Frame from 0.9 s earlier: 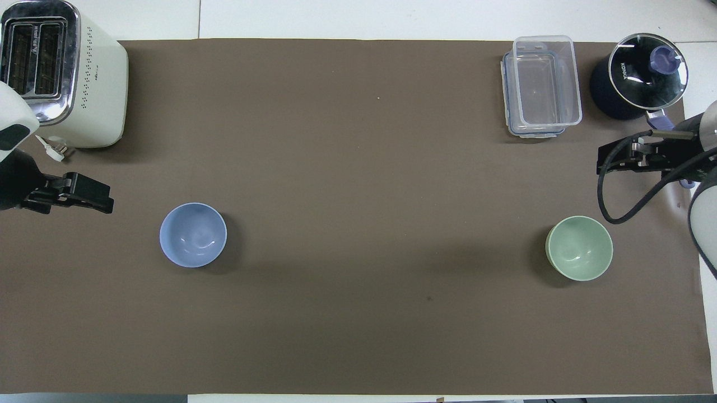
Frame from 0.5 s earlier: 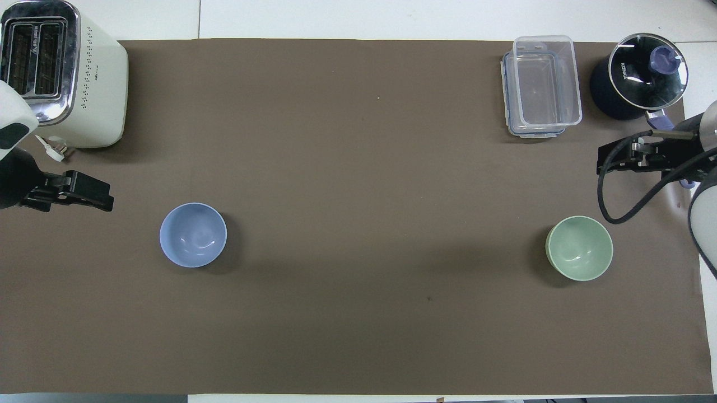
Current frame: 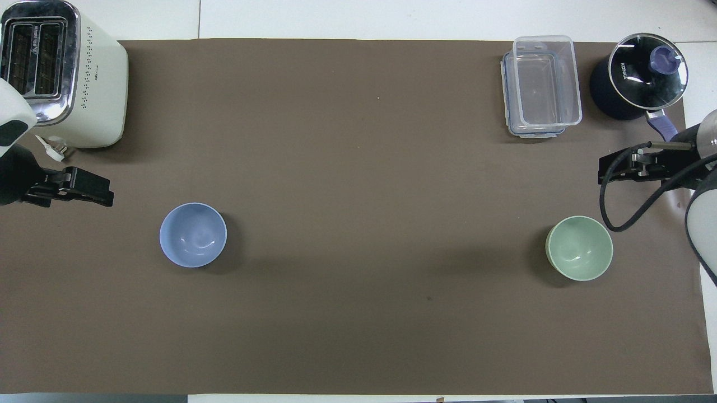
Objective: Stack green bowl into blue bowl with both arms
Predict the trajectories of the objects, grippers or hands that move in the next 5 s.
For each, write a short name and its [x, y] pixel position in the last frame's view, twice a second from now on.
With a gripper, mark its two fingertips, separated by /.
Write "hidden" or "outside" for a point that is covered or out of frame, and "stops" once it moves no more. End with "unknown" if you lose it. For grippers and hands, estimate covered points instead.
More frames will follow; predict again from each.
blue bowl: [193, 235] [193, 235] [193, 235] [193, 235] [202, 224] [251, 202] [347, 229] [351, 234] stops
green bowl: [579, 249] [579, 249] [579, 249] [579, 249] [578, 247] [578, 239] [597, 223] [598, 208] [552, 199] [441, 212] [358, 224]
robot's left gripper: [106, 198]/[47, 199] [153, 205]/[107, 205] [174, 221]/[134, 219] [178, 232]/[147, 228] [165, 229]/[163, 228] [224, 194]/[222, 195] [318, 231]/[316, 231] [323, 225]/[303, 226] [205, 172]/[159, 182] [95, 191]/[41, 194] [86, 197]/[26, 197]
robot's right gripper: [663, 183]/[603, 178] [656, 211]/[604, 207] [634, 229]/[588, 224] [622, 246]/[580, 240] [611, 249]/[586, 246] [603, 244]/[601, 243] [630, 226]/[627, 225] [646, 207]/[643, 207] [591, 199]/[587, 199] [475, 213]/[472, 213] [394, 223]/[392, 223]

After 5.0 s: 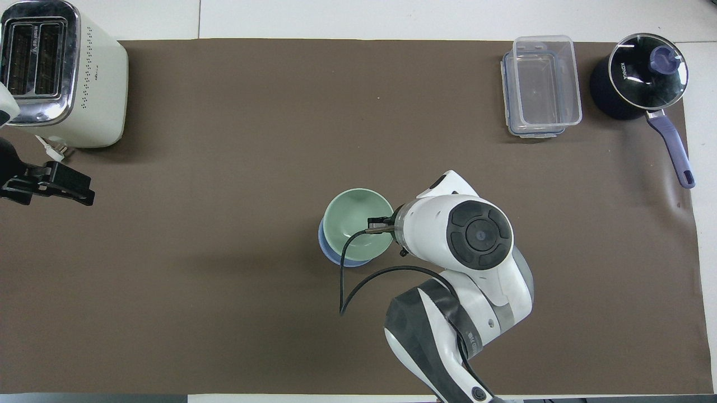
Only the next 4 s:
robot's left gripper: [86, 197]/[26, 197] [87, 183]/[27, 182] [89, 175]/[28, 174] [88, 175]/[28, 174] [84, 175]/[24, 174] stops
robot's right gripper: [394, 223]/[392, 223] [384, 230]/[381, 231] [385, 232]/[379, 232] [449, 219]/[407, 219] [568, 196]/[519, 188] [636, 180]/[582, 171] [661, 168]/[601, 162] [665, 171]/[604, 165] [663, 173]/[602, 168]

